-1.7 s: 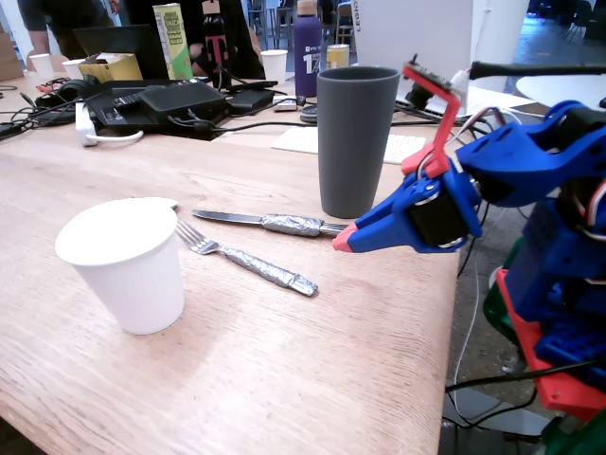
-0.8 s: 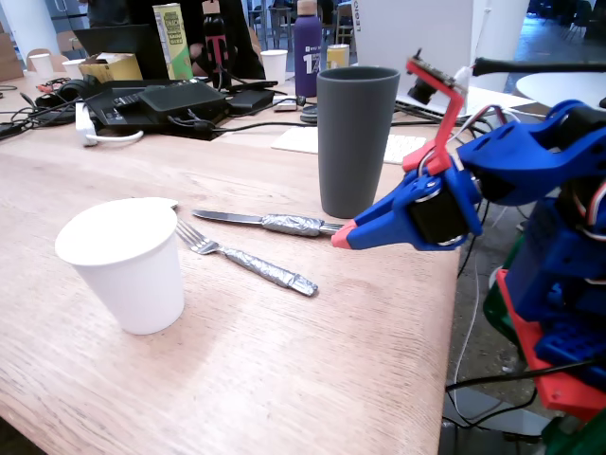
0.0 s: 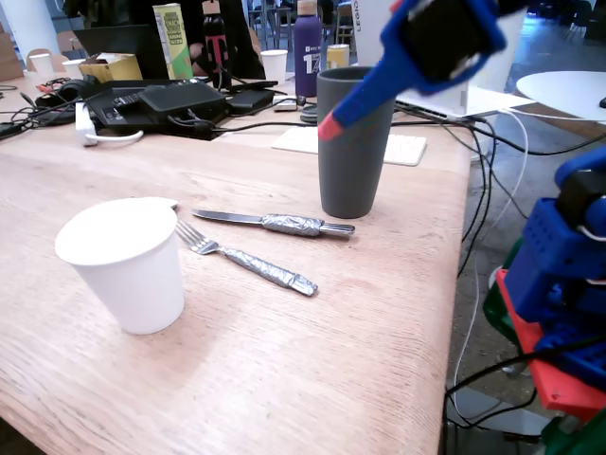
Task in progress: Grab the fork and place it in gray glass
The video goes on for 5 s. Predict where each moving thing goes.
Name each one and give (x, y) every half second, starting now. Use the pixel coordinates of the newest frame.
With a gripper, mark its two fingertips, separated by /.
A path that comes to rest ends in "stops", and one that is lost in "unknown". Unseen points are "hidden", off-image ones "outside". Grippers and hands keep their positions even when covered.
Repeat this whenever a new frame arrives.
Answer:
metal fork with taped handle: (248, 260) (248, 260) (248, 260) (248, 260) (248, 260) (248, 260) (248, 260) (250, 256) (256, 211) (259, 119) (273, 63)
gripper: (326, 135)/(326, 135) (318, 145)/(318, 145) (246, 165)/(246, 165) (200, 193)/(200, 194) (243, 192)/(243, 192) (243, 194)/(213, 214) (261, 244)/(235, 268) (268, 253)/(263, 258) (273, 214)/(268, 218) (288, 118)/(283, 120) (263, 24)/(258, 26)

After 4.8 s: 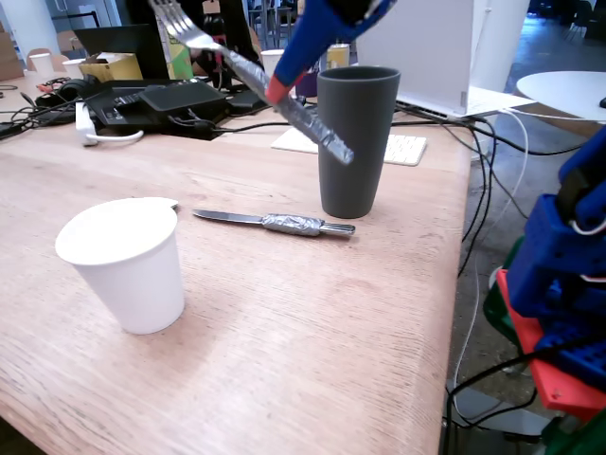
metal fork with taped handle: (253, 75) (303, 45) (354, 15) (328, 22) (339, 28) (360, 66) (383, 111) stops
gripper: (280, 87)/(276, 90) outside outside (325, 20)/(320, 23) (344, 25)/(338, 28) (356, 22)/(326, 37) outside (235, 18)/(199, 21) (313, 180)/(313, 180) (338, 238)/(338, 238) (338, 238)/(338, 238)

